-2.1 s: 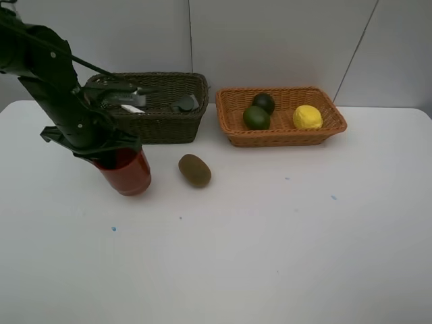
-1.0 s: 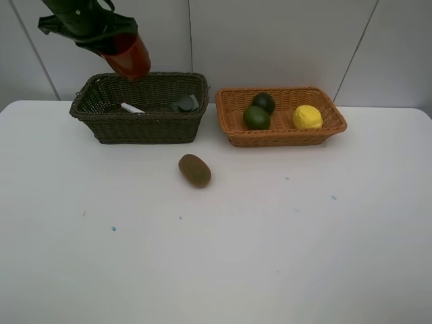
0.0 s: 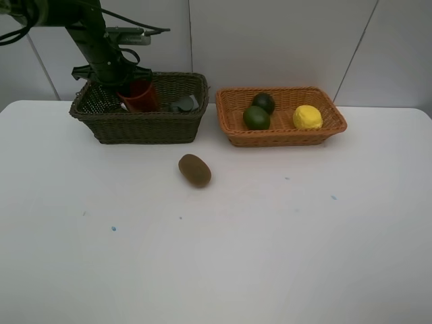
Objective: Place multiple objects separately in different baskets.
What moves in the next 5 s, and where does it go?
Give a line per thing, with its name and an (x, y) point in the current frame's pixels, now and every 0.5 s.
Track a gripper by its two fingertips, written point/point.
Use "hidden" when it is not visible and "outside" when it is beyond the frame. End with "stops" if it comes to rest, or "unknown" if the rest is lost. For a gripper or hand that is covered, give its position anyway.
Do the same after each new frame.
black robot gripper: (123, 95)/(130, 92) (112, 86)/(132, 85) (100, 77)/(133, 77) (92, 44)/(133, 49) (124, 21)/(152, 25) (174, 76)/(181, 67) (186, 133)/(194, 122) (186, 158)/(198, 140) (184, 177)/(201, 153) (184, 186)/(201, 161) (185, 190)/(202, 166)

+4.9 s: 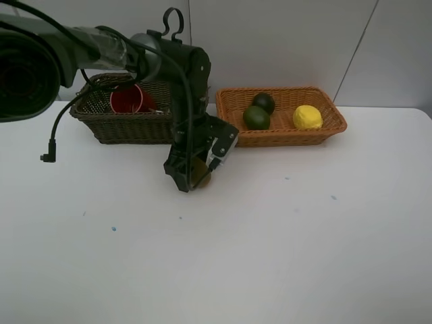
brown kiwi: (195, 170) (195, 171) (192, 171) (209, 124) (226, 77) (243, 69) (254, 90) (250, 105) (245, 107) (241, 108) (239, 106)
black robot gripper: (185, 191)/(202, 166) (186, 187)/(201, 169) (182, 187)/(198, 168) (200, 142)/(215, 122) (218, 96)/(232, 75) (234, 90)/(247, 68) (245, 111)/(257, 90) (251, 122)/(258, 103) (252, 122)/(258, 104) (252, 120)/(260, 104) (247, 106)/(257, 91)

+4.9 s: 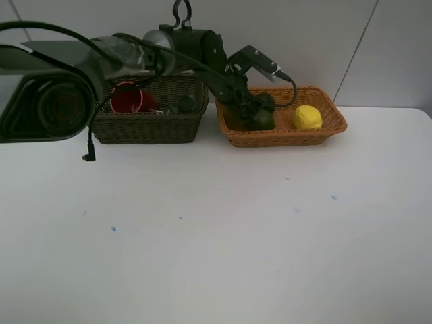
black robot gripper: (250, 120)/(261, 104) (238, 61)/(246, 51) outside outside outside outside outside outside outside outside outside

